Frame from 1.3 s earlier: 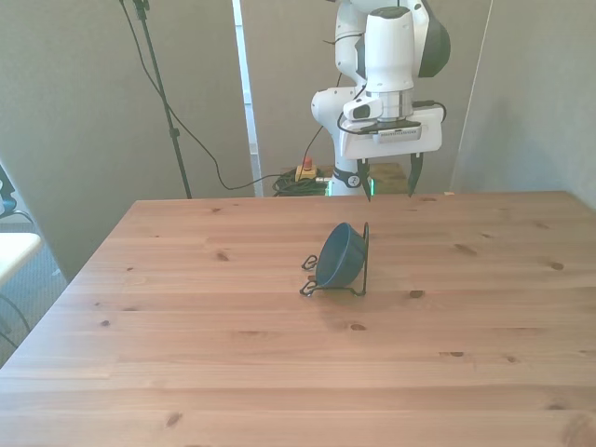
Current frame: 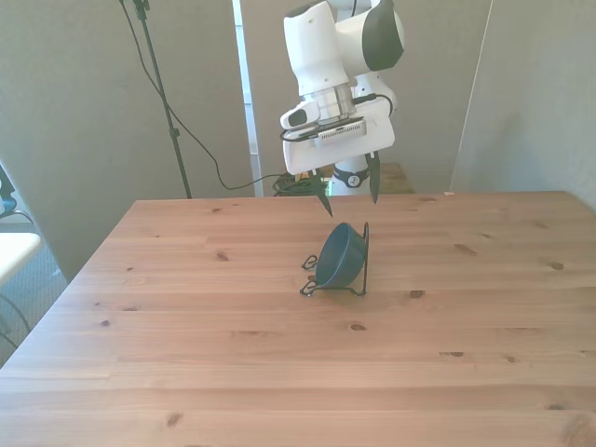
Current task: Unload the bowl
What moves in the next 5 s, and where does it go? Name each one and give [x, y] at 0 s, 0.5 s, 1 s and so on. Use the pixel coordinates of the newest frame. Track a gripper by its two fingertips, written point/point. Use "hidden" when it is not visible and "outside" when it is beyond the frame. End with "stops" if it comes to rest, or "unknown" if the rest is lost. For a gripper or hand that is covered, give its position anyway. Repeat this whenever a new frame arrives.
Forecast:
blue bowl: [340, 256] [340, 256] [340, 256] [340, 256] [340, 256] [340, 256] [340, 256] [337, 254] [335, 250] [329, 223] [349, 211]
gripper: [333, 211]/[373, 199] [333, 233]/[373, 217] [337, 245]/[376, 227] [347, 248]/[384, 228] [345, 241]/[381, 220] [343, 238]/[379, 216] [350, 237]/[368, 226] [352, 229]/[355, 227] [347, 221]/[347, 221] [346, 196]/[346, 196] [369, 191]/[369, 191]

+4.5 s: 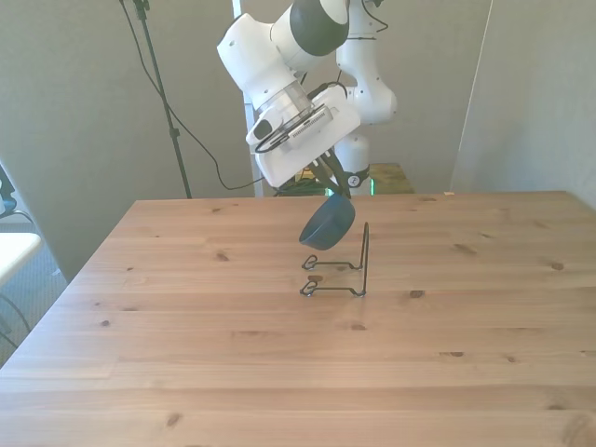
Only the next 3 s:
blue bowl: [329, 223] [349, 211] [348, 224] [351, 230] [355, 230] stops
gripper: [346, 196]/[346, 196] [369, 191]/[369, 191] [368, 210]/[368, 210] [372, 220]/[373, 219] [367, 223]/[380, 219] [359, 221]/[389, 214] [350, 187]/[388, 183]

